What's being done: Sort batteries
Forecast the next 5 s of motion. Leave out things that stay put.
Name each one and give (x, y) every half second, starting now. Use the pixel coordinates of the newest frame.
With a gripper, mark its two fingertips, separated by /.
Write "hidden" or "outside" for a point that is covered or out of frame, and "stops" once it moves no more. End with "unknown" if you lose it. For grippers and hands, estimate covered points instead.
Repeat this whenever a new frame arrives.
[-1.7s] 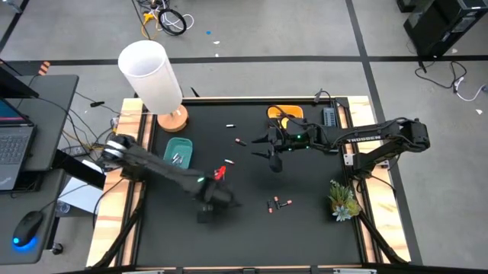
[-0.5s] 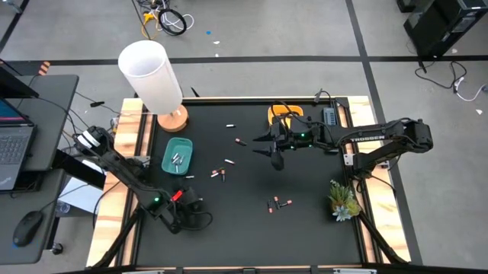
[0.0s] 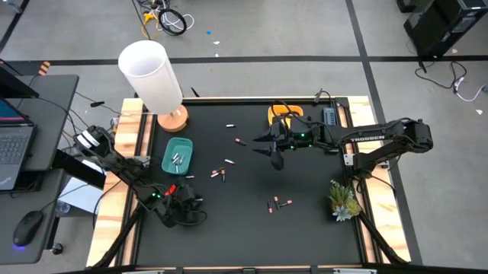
left gripper: (194, 204)/(198, 196) (198, 198)/(201, 192) (201, 192)/(203, 187) (204, 186)/(206, 183) (190, 170)/(191, 167) (187, 159)/(187, 156) (200, 156)/(200, 153) (213, 153)/(213, 150) (224, 153)/(224, 150) (228, 156)/(228, 153) (230, 155)/(230, 152)
right gripper: (252, 150)/(252, 140) (251, 148)/(252, 138) (251, 145)/(252, 136) (251, 143)/(252, 134) (251, 146)/(252, 136) (254, 149)/(254, 139) (261, 153)/(261, 143) (267, 156)/(267, 147) (274, 171)/(273, 162) (281, 196)/(277, 187) (285, 203)/(281, 195)

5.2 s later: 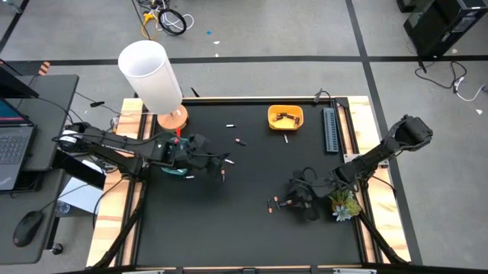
black and copper battery: (286, 203) (286, 203) (285, 203) (283, 200) (281, 181) (280, 141) (280, 119) stops
right gripper: (286, 206)/(282, 198) (283, 207)/(279, 200) (280, 207)/(278, 202) (280, 204)/(278, 200) (278, 184)/(277, 181) (277, 144)/(277, 140) (277, 121)/(277, 117) (276, 119)/(277, 114) (275, 119)/(278, 112) (286, 128)/(288, 121) (285, 136)/(286, 129)

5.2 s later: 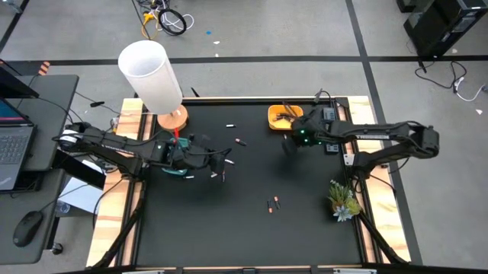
silver battery: (286, 139) hidden hidden hidden hidden hidden (278, 146) (276, 150) (274, 151) (272, 152) (271, 149)
right gripper: (284, 139)/(285, 132) (282, 142)/(284, 136) (283, 140)/(289, 137) (283, 141)/(290, 139) (284, 141)/(289, 139) (281, 144)/(285, 142) (278, 147)/(281, 144) (276, 152)/(278, 149) (273, 154)/(275, 151) (272, 154)/(274, 151) (270, 151)/(272, 148)

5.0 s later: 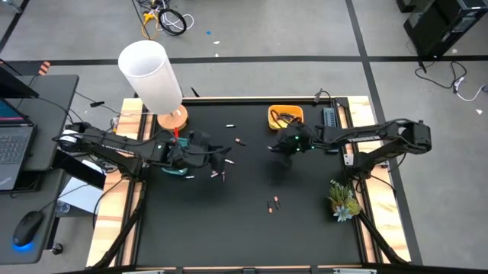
silver battery: (271, 148) (264, 147) (258, 143) (256, 139) (256, 137) (255, 134) (253, 131) (247, 126) hidden hidden hidden
left gripper: (231, 149)/(231, 147) (237, 149)/(237, 145) (246, 146)/(247, 138) (250, 141)/(252, 130) (256, 138)/(254, 128) (256, 136)/(255, 130) (255, 132)/(254, 129) (246, 132)/(245, 129) (217, 153)/(217, 149) (188, 161)/(188, 157) (188, 164)/(188, 157)
right gripper: (270, 151)/(271, 148) (264, 150)/(266, 147) (258, 146)/(259, 143) (256, 142)/(258, 139) (256, 140)/(257, 137) (255, 137)/(256, 134) (254, 139)/(255, 134) (256, 143)/(256, 135) (260, 142)/(262, 134) stops

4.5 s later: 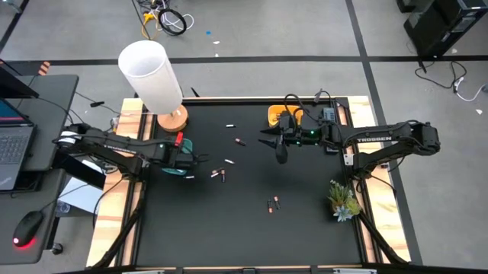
silver battery: (190, 177) (190, 177) (190, 177) (190, 177) (190, 177) (190, 177) (189, 179) (189, 180) (195, 179) (192, 173) (183, 164)
left gripper: (188, 161)/(188, 157) (188, 164)/(188, 157) (188, 167)/(189, 158) (195, 176)/(197, 166) (192, 181)/(195, 171) (191, 181)/(193, 173) (190, 182)/(192, 175) (190, 182)/(191, 178) (195, 181)/(196, 178) (193, 176)/(193, 172) (184, 166)/(184, 162)
right gripper: (258, 139)/(259, 131) (258, 140)/(259, 131) (258, 140)/(259, 132) (257, 141)/(258, 133) (256, 146)/(257, 137) (255, 146)/(256, 137) (255, 146)/(256, 137) (255, 146)/(256, 137) (255, 148)/(256, 139) (255, 150)/(255, 141) (255, 154)/(255, 145)

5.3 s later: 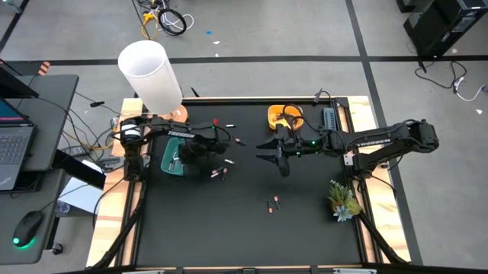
left gripper: (179, 161)/(179, 157) (185, 159)/(185, 152) (195, 156)/(195, 148) (209, 153)/(209, 146) (223, 148)/(223, 142) (223, 143)/(223, 138) (224, 140)/(223, 136) (225, 137)/(224, 134) (226, 135)/(226, 132) (228, 137)/(227, 135) (229, 140)/(229, 138)
right gripper: (255, 156)/(255, 147) (256, 149)/(257, 140) (257, 143)/(257, 137) (257, 141)/(257, 137) (258, 119)/(258, 116) (256, 120)/(256, 117) (238, 119)/(238, 116) (227, 125)/(228, 121) (235, 134)/(236, 129) (239, 138)/(240, 131) (236, 142)/(239, 135)

